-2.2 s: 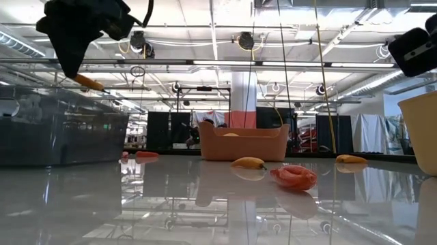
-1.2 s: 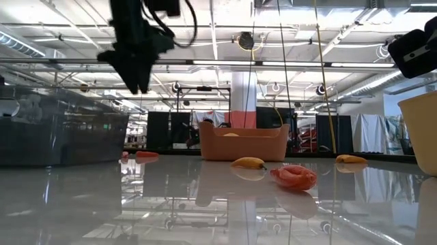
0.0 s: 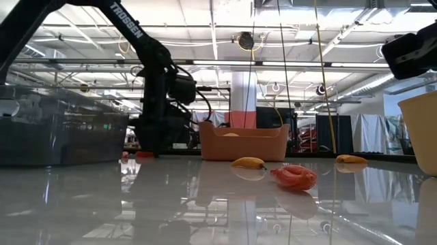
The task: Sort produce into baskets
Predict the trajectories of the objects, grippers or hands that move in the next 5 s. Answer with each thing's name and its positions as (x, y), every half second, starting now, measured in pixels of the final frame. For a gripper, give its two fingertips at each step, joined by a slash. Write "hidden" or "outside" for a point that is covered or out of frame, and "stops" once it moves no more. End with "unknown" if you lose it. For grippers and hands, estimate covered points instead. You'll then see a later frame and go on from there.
red pepper: (147, 154) (148, 150) (133, 117) (107, 95) (81, 86) hidden hidden hidden hidden hidden hidden
robot's left gripper: (145, 158)/(154, 160) (150, 154)/(151, 154) (146, 117)/(147, 117) (107, 98)/(108, 98) (84, 89)/(85, 89) (74, 86)/(78, 85) (40, 76)/(50, 72) outside outside outside outside
robot's right gripper: (420, 63)/(419, 63) (418, 63)/(417, 63) (418, 62)/(418, 63) (420, 62)/(420, 62) outside outside outside outside outside outside outside

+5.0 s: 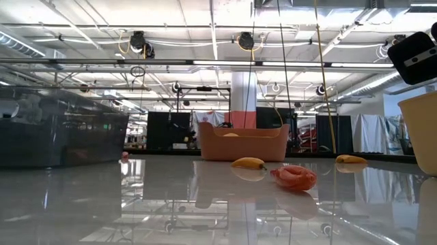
red pepper: hidden hidden (15, 17) (41, 46) (74, 81) hidden hidden hidden hidden hidden hidden
robot's left gripper: outside outside outside (54, 77)/(55, 77) (65, 90)/(65, 90) (68, 88)/(76, 89) (236, 56)/(243, 48) (314, 79)/(323, 75) (346, 114)/(361, 112) (336, 142)/(352, 146) (333, 157)/(349, 161)

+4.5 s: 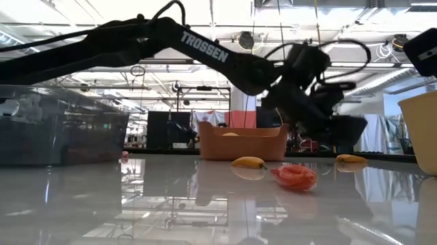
slender orange pepper: (352, 159) (354, 157) (356, 155) (342, 142) (269, 86) (187, 77) (115, 84) hidden hidden (49, 154) (49, 154)
robot's left gripper: (336, 142)/(352, 146) (333, 157)/(349, 161) (339, 161)/(346, 162) (348, 147)/(348, 147) (256, 87)/(256, 87) (177, 67)/(177, 67) (65, 87)/(66, 87) (68, 96)/(69, 98) (125, 101)/(132, 99) (262, 39)/(268, 32) (287, 67)/(294, 62)

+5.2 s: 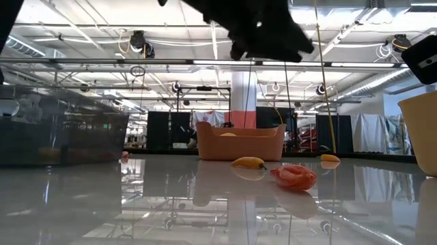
wrinkled red pepper: (294, 177) (294, 177) (294, 177) (294, 179) (295, 179) (295, 179) (279, 157) (220, 93) (129, 66) (76, 78) (79, 81)
robot's left gripper: (302, 58)/(313, 49) (327, 52)/(345, 23) (328, 120)/(328, 121) (299, 150)/(279, 163) (287, 171)/(261, 185) (279, 176)/(264, 183) (272, 174)/(269, 176) (198, 92)/(197, 92) (114, 48)/(113, 48) (66, 76)/(65, 76) (70, 77)/(65, 77)
robot's right gripper: outside outside outside outside (424, 35)/(423, 36) (415, 38)/(414, 39) (415, 40)/(414, 40) (416, 51)/(415, 52) (419, 70)/(418, 71) stops

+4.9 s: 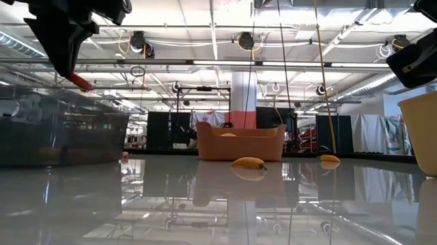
red pepper: (124, 155) (124, 155) (124, 155) (124, 155) (124, 155) (125, 155) (126, 155) (138, 152) (190, 101) (184, 59) (120, 63)
robot's left gripper: (69, 77)/(66, 77) (90, 78)/(84, 77) (207, 62)/(210, 58) (161, 109)/(174, 107) (136, 122)/(149, 121) (122, 150)/(136, 149) (119, 157)/(130, 157) (136, 156)/(137, 156) (199, 107)/(200, 106) (206, 41)/(206, 40) (127, 68)/(128, 68)
robot's right gripper: (418, 71)/(417, 71) (418, 71)/(417, 71) (417, 68)/(417, 68) (417, 67)/(417, 67) (418, 75)/(417, 75) (429, 83)/(428, 83) (428, 83)/(427, 83) (428, 83)/(427, 83) (428, 78)/(427, 78) (409, 58)/(409, 59) (406, 58)/(406, 58)

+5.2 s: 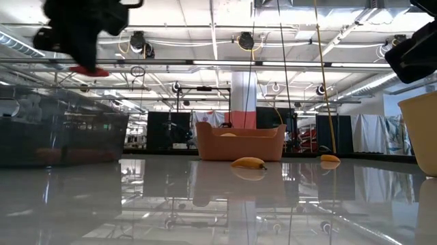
robot's left gripper: (94, 74)/(95, 73) (66, 90)/(71, 87) (108, 76)/(115, 68) outside outside outside outside outside outside outside outside
robot's right gripper: (407, 58)/(407, 59) (408, 64)/(407, 64) (407, 62)/(407, 62) (408, 61)/(407, 62) (408, 62)/(407, 62) (406, 61)/(405, 61) (406, 61)/(405, 61) (403, 61)/(402, 61) (397, 61)/(397, 61) stops

